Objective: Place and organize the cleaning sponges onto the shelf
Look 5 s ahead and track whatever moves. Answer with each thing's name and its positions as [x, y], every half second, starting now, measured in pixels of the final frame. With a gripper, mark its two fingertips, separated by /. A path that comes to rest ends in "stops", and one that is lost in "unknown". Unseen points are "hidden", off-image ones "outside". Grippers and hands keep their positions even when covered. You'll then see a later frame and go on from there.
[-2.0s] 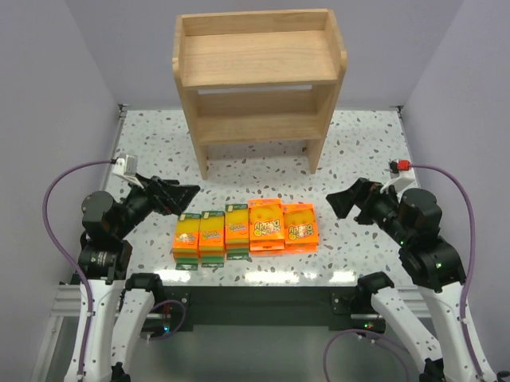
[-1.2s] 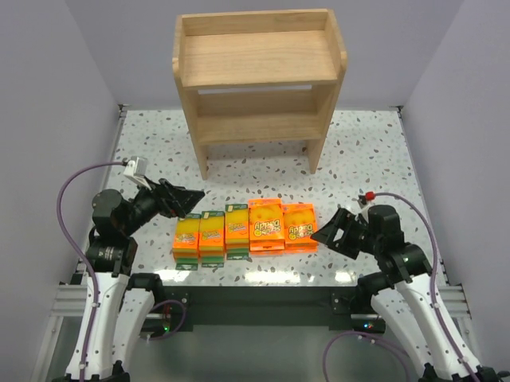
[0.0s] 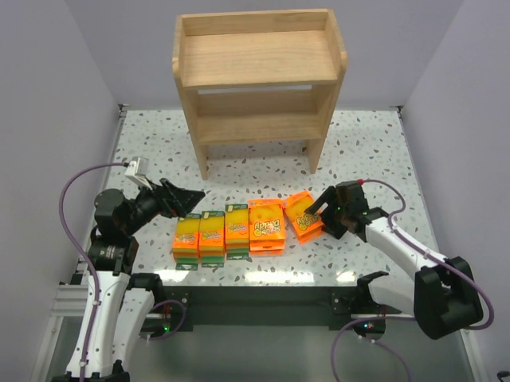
orange Scrub Daddy box: [304, 216] [306, 211] [304, 207] [302, 204] [304, 201] [297, 172] [282, 130] [285, 111] [290, 110] [293, 113] [293, 113]
robot's right gripper: [306, 211]/[322, 227] [314, 199]/[332, 214] [312, 214]/[323, 224] [312, 209]/[312, 209] [322, 210]/[322, 210] [317, 183]/[317, 183] [296, 145]/[297, 145] [293, 123]/[293, 123] [293, 125]/[293, 125] [296, 119]/[296, 126] [300, 120]/[304, 138]

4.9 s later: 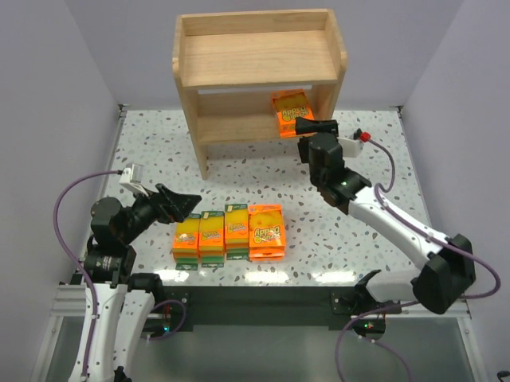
orange Scrub Daddy box: [266, 232] [266, 232] [266, 232] [268, 225] [271, 214] [268, 208] [265, 205] [268, 197] [255, 159] [239, 123] [249, 116]
robot's left gripper: [181, 194]/[199, 195] [186, 200]/[203, 199] [189, 202]/[205, 200] [189, 202]/[205, 201] [189, 203]/[205, 202] [188, 205]/[204, 204] [187, 207]/[204, 206] [186, 207]/[203, 206] [184, 203]/[202, 202] [182, 198]/[200, 198] [180, 185]/[197, 187]
robot's right gripper: [298, 119]/[302, 136] [274, 207]/[284, 210] [261, 256]/[275, 257] [268, 239]/[283, 244] [282, 213]/[298, 221] [274, 216]/[289, 222] [278, 210]/[278, 210] [291, 201]/[291, 201] [274, 168]/[274, 168] [251, 133]/[251, 133] [258, 129]/[258, 129]

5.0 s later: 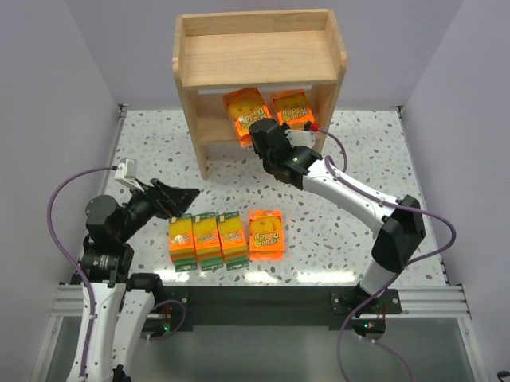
orange Scrub Daddy box: [249, 116] [255, 119] [257, 120] [257, 120] [260, 120] [267, 118] stops
orange Scrub Daddy box: [266, 235] [266, 235] [266, 235] [266, 235] [266, 235] [266, 235] [266, 235] [266, 235] [267, 234] [272, 214] [277, 203]
robot's left gripper: [180, 188]/[197, 189] [187, 158]/[198, 160] [219, 147]/[219, 147] [237, 135]/[237, 135] [240, 128]/[240, 128] [249, 126]/[249, 126] [233, 127]/[243, 128] [209, 177]/[226, 177] [210, 204]/[224, 205] [229, 218]/[243, 219] [252, 217]/[269, 221]
robot's right gripper: [257, 129]/[257, 129] [261, 120]/[266, 138] [294, 137]/[303, 153] [312, 192]/[329, 200] [323, 208]/[342, 213] [326, 213]/[344, 218] [313, 221]/[333, 225] [284, 234]/[304, 235] [275, 227]/[284, 227] [287, 211]/[289, 212] [290, 200]/[292, 201]

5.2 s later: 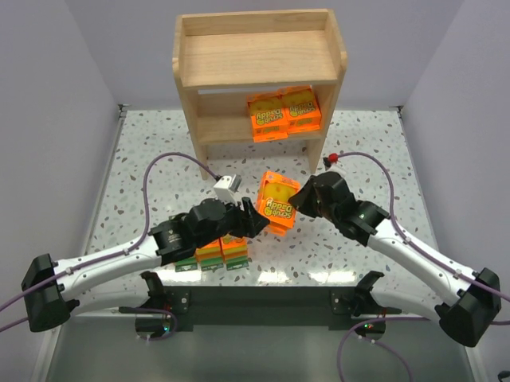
orange Scrub Daddy box: [277, 202] [277, 192] [253, 173] [226, 153] [218, 136] [221, 130] [224, 124] [226, 121] [226, 118] stops
robot's left gripper: [254, 216]/[268, 219] [251, 210]/[265, 214] [259, 207]/[259, 207] [232, 193]/[232, 193] [218, 160]/[218, 160] [222, 150]/[222, 150] [222, 144]/[223, 142] [220, 149]/[223, 138] [221, 152]/[224, 139] [223, 148]/[227, 133] [219, 160]/[225, 147]
robot's right gripper: [292, 199]/[294, 200] [292, 191]/[294, 192] [286, 188]/[289, 190] [287, 178]/[305, 192] [303, 184]/[322, 196] [310, 188]/[329, 200] [311, 189]/[331, 201] [310, 191]/[331, 202] [309, 193]/[330, 204] [304, 195]/[326, 205] [298, 200]/[320, 208]

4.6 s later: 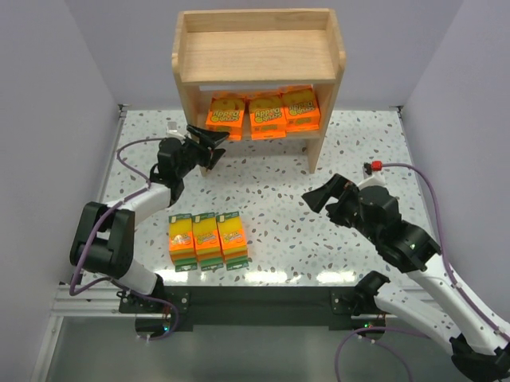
yellow, orange and green sponge pack: [233, 240] [233, 240] [233, 240] [232, 240] [230, 241] [229, 242] [229, 236] [229, 222] [229, 216] [232, 216] [237, 216]
robot's left gripper: [223, 149]/[227, 133] [212, 160]/[221, 148] [187, 196]/[204, 190] [183, 216]/[201, 209] stops
robot's right gripper: [304, 195]/[326, 205] [292, 205]/[315, 210] [249, 236]/[270, 231] [229, 234]/[248, 229] [238, 232]/[238, 232] [248, 241]/[252, 240] [240, 259]/[240, 259] [249, 216]/[254, 216] [247, 216]/[264, 220] [238, 216]/[248, 222] [243, 216]/[243, 216]

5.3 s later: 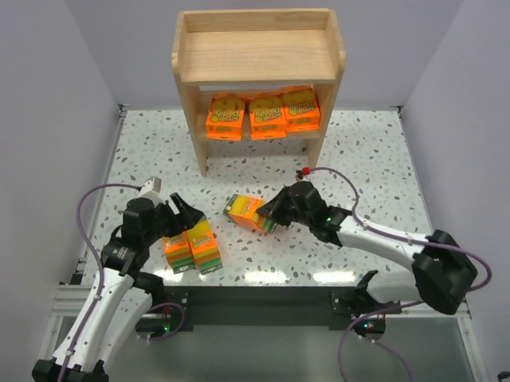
yellow, orange and green sponge pack: [250, 213] [255, 169] [273, 68] [291, 49] [310, 44] [314, 40] stops
yellow, orange and green sponge pack: [203, 244] [203, 244] [203, 244] [203, 244] [203, 244] [203, 244] [203, 244] [203, 244] [204, 241] [209, 224] [212, 225]
robot's left gripper: [185, 219]/[202, 213] [185, 216]/[202, 210] [184, 212]/[200, 206] [182, 209]/[199, 203] [180, 210]/[197, 204] [180, 210]/[197, 204] [179, 214]/[196, 206] [189, 216]/[189, 216] [191, 215]/[191, 215] [196, 219]/[196, 219] [199, 220]/[199, 220]
robot's right gripper: [258, 211]/[258, 211] [271, 175]/[271, 175] [289, 82]/[289, 82] [303, 46]/[303, 46] [314, 46]/[314, 46] [314, 34]/[316, 44] [298, 61]/[307, 76] [227, 253]/[227, 253] [212, 275]/[212, 275] [228, 221]/[228, 221] [223, 217]/[238, 216]

